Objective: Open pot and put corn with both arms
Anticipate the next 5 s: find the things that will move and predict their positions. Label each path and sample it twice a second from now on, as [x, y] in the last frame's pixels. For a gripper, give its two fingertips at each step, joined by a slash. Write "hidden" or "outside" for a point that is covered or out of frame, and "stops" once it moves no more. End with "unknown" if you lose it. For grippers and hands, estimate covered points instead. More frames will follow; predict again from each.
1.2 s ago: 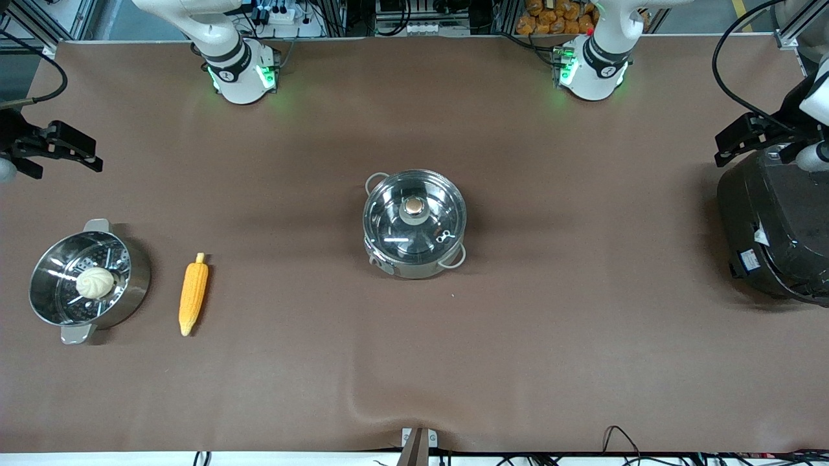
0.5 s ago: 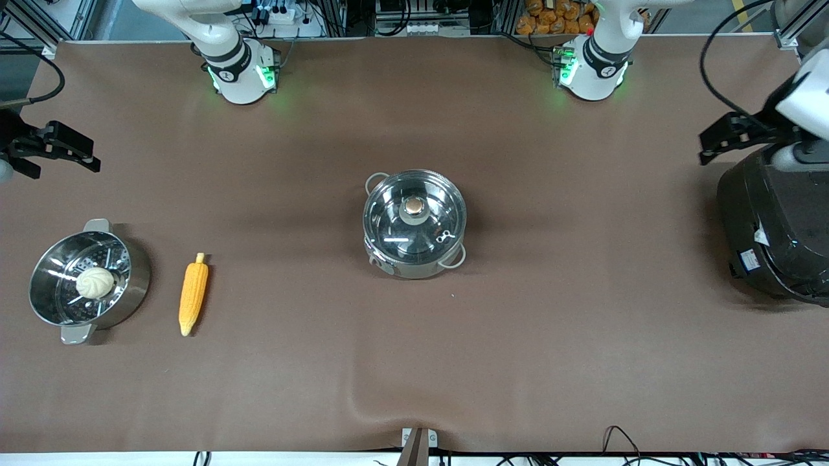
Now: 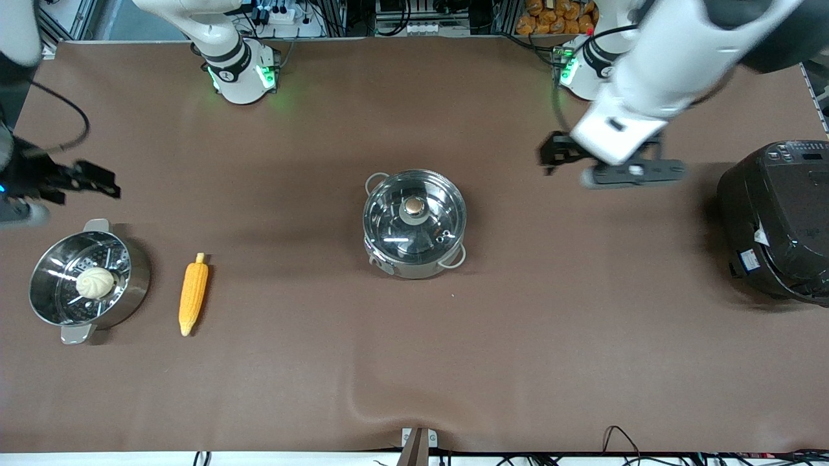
yellow corn cob: [193, 295] [193, 295] [193, 295] [193, 295] [193, 295] [194, 294] [192, 294] [184, 296] [239, 288] [318, 258] [385, 222]
glass pot lid with knob: [414, 215] [414, 215] [414, 215] [414, 215] [414, 215] [414, 215] [414, 215] [436, 209] [535, 204] [595, 213] [605, 229]
robot's left gripper: [551, 171]/[602, 168] [423, 175]/[467, 165] [402, 195]/[441, 181] [394, 203]/[430, 188] [397, 210]/[433, 195] [402, 212]/[431, 200] [403, 211]/[422, 204] [406, 207]/[427, 199] [529, 189]/[555, 186] [599, 207]/[622, 206] [611, 222]/[631, 221]
robot's right gripper: [65, 198]/[117, 193] [115, 254]/[158, 247] [143, 277]/[181, 271] [160, 297]/[196, 292] [169, 295]/[202, 291] [180, 292]/[207, 289] [189, 292]/[204, 290] [169, 294]/[183, 290] [226, 292]/[240, 284] [316, 258]/[327, 246] [388, 216]/[396, 203]

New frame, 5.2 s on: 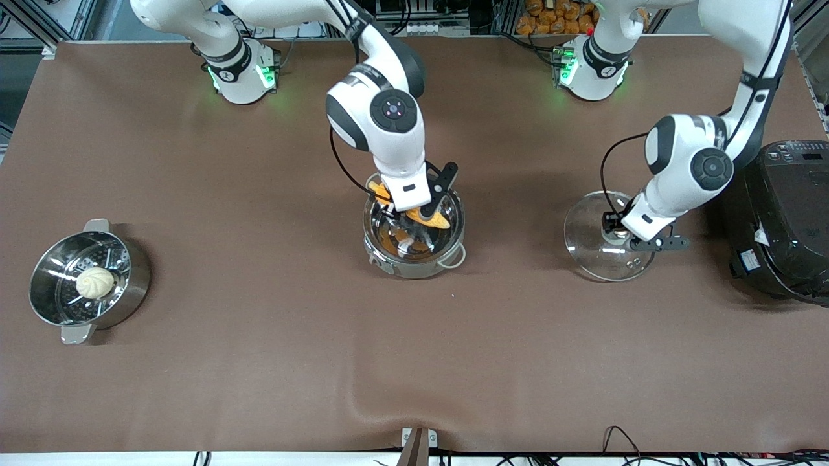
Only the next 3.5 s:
robot's left gripper: [608, 230]/[626, 230] [612, 241]/[630, 241] [610, 248]/[644, 250] [661, 183]/[713, 187] [693, 164]/[753, 167] [701, 166]/[760, 169] [685, 187]/[742, 190] [693, 184]/[751, 186]
robot's right gripper: [401, 213]/[408, 201] [408, 221]/[414, 209] [404, 228]/[415, 207] [385, 237]/[405, 206] [311, 248]/[346, 222] [156, 265]/[204, 252] [69, 214]/[121, 208] [31, 175]/[86, 173]

